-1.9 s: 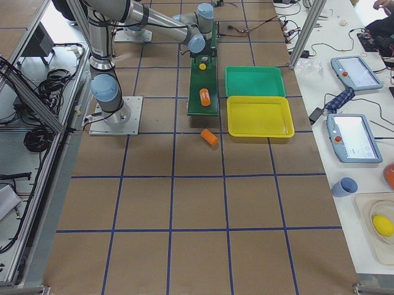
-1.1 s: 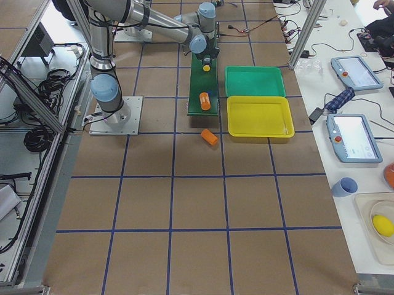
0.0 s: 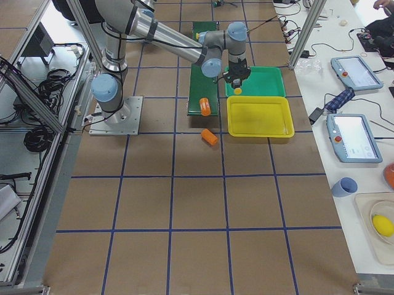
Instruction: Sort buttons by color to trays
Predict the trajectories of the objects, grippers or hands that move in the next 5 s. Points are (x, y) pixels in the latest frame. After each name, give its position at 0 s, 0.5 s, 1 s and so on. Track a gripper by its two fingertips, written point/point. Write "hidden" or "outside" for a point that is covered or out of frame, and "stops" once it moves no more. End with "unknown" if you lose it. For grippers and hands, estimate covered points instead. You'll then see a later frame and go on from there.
yellow push button: (237, 88) (242, 98) (243, 106) (242, 111) (239, 110) stops
green push button: hidden (201, 53) (201, 55) (201, 57) hidden (201, 61) (201, 63) (202, 65) (203, 67) (207, 68) (221, 64)
yellow push button: (202, 36) (202, 37) (202, 39) (202, 41) hidden hidden hidden hidden hidden hidden (201, 53)
orange cylinder with white print: (204, 106) (204, 113) (209, 122) (216, 131) stops
plain orange cylinder: (209, 137) (209, 137) (207, 141) (204, 146) (200, 149) (198, 150) stops
robot's left gripper: outside outside outside/(229, 3) outside/(222, 5) (216, 3)/(218, 5) outside/(218, 1) (209, 5)/(210, 7) (203, 17)/(204, 19) (201, 23)/(201, 25) (205, 23)/(205, 29) (205, 10)/(206, 17)
robot's right gripper: (241, 83)/(233, 85) (247, 97)/(239, 99) (248, 102)/(240, 104) (252, 99)/(236, 103) (244, 77)/(228, 80) (226, 60)/(210, 63) (220, 61)/(204, 62) (215, 66)/(200, 66) (211, 69)/(197, 69) (208, 70)/(201, 70) (223, 65)/(216, 66)

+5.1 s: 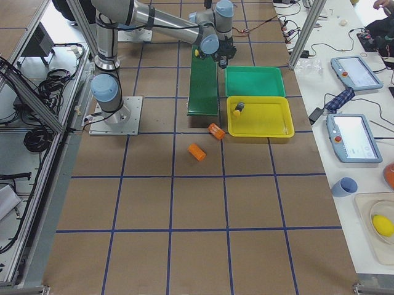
green push button: (223, 64) (231, 72) (238, 80) (241, 84) stops
yellow push button: (201, 53) (201, 55) (201, 57) (201, 59) (201, 60) (201, 62) (201, 63) (201, 65) (201, 67) (201, 69) (211, 74)
robot's left gripper: (205, 7)/(207, 14) outside outside stops
robot's right gripper: (227, 65)/(220, 66) (245, 75)/(238, 76) (253, 77)/(240, 80) (252, 66)/(238, 73) (238, 51)/(230, 62) (222, 43)/(222, 55) (217, 49)/(220, 60) (209, 57)/(211, 68) (205, 59)/(206, 70) (203, 65)/(204, 74) (206, 69)/(207, 73)

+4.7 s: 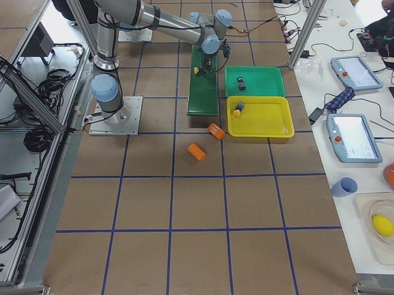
yellow push button: (201, 70) (217, 76) (233, 84) (243, 101) (251, 115) (250, 117) stops
green push button: hidden hidden hidden hidden (203, 53) (203, 55) (203, 57) (203, 59) (203, 61) (203, 63) (203, 65)
robot's right gripper: (203, 68)/(204, 73) (211, 69)/(211, 74) (237, 82)/(237, 87) (253, 105)/(254, 110) (254, 110)/(255, 117) (247, 92)/(250, 104) (228, 65)/(231, 76) (218, 56)/(220, 67) (220, 52)/(222, 63) (217, 49)/(219, 61) (210, 54)/(211, 65)

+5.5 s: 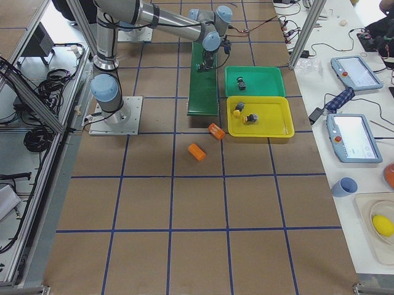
green push button: (203, 67) (205, 66) (206, 66) (218, 70) (234, 76) (243, 82) (242, 89) stops
robot's right gripper: (204, 60)/(205, 71) (204, 65)/(205, 72) (207, 65)/(207, 69) (224, 65)/(224, 70) (244, 72)/(245, 76) (246, 80)/(246, 84) (245, 80)/(246, 89) (242, 68)/(242, 80) (224, 46)/(223, 59) (215, 41)/(214, 54) (211, 39)/(210, 52)

